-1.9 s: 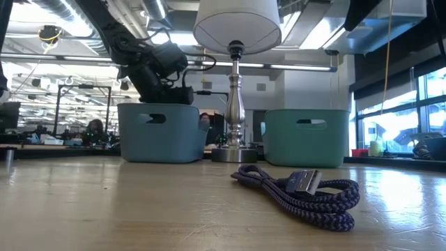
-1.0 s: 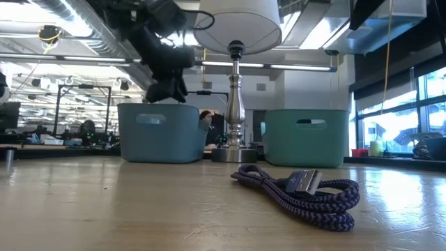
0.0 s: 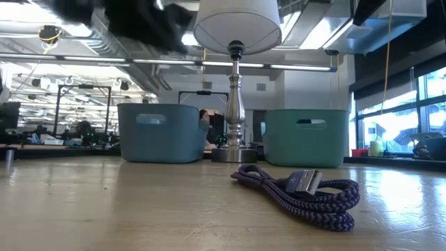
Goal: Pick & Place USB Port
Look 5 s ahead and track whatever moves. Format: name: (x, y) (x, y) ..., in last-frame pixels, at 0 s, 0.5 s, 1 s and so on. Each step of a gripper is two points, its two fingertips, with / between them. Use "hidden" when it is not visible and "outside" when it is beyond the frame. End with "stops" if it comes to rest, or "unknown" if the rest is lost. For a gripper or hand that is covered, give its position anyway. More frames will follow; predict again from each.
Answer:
purple braided USB cable: (301, 197) (301, 197) (301, 197) (301, 197) (307, 197) (305, 176) (224, 45) hidden hidden hidden hidden
robot's left gripper: (185, 50)/(174, 48) (220, 119)/(205, 130) (260, 130)/(239, 146) (270, 137)/(246, 154) (282, 176)/(260, 193) (271, 166)/(271, 167) (214, 48)/(214, 48) (166, 93)/(166, 93) (175, 108)/(175, 108) (170, 130)/(170, 130) (166, 133)/(165, 134)
robot's right gripper: (356, 23)/(356, 26) (354, 22)/(353, 24) (354, 22)/(353, 24) (352, 21)/(352, 23) (352, 21)/(352, 23) (352, 20)/(352, 23) (352, 20)/(352, 23) (351, 20)/(351, 23) (351, 20)/(351, 23) (354, 18)/(353, 22) (363, 12)/(360, 17)

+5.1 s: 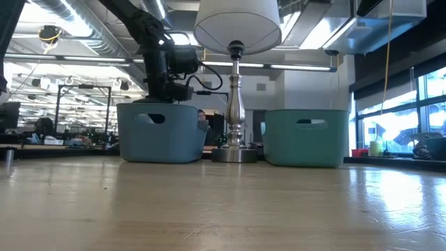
robot's left gripper: (166, 133)/(164, 134) (163, 115)/(159, 118) (126, 73)/(122, 75) (55, 64)/(46, 58) outside outside (96, 14)/(96, 14) (88, 48)/(88, 48) (97, 61)/(97, 61) (113, 56)/(113, 56) (119, 62)/(119, 62)
robot's right gripper: (363, 12)/(360, 17) (363, 12)/(360, 17) (365, 11)/(363, 16) outside/(392, 7) outside/(296, 6) (291, 24)/(291, 23) (372, 42)/(371, 42) (393, 71)/(393, 71) (376, 51)/(375, 53) (344, 39)/(343, 40) (351, 58)/(351, 59)

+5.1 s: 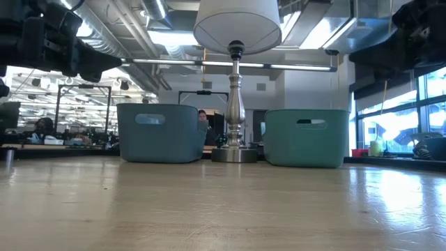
robot's left gripper: (120, 63)/(120, 63) (117, 67)/(117, 67) (117, 76)/(117, 76) (126, 99)/(126, 99) (124, 86)/(124, 86) (115, 93)/(114, 93) (118, 71)/(118, 71) stops
robot's right gripper: (350, 58)/(350, 59) (359, 53)/(358, 53) (354, 64)/(353, 64) (352, 71)/(351, 72) (348, 73)/(347, 73) (348, 73)/(347, 73) (349, 66)/(349, 67) (351, 59)/(350, 59) stops

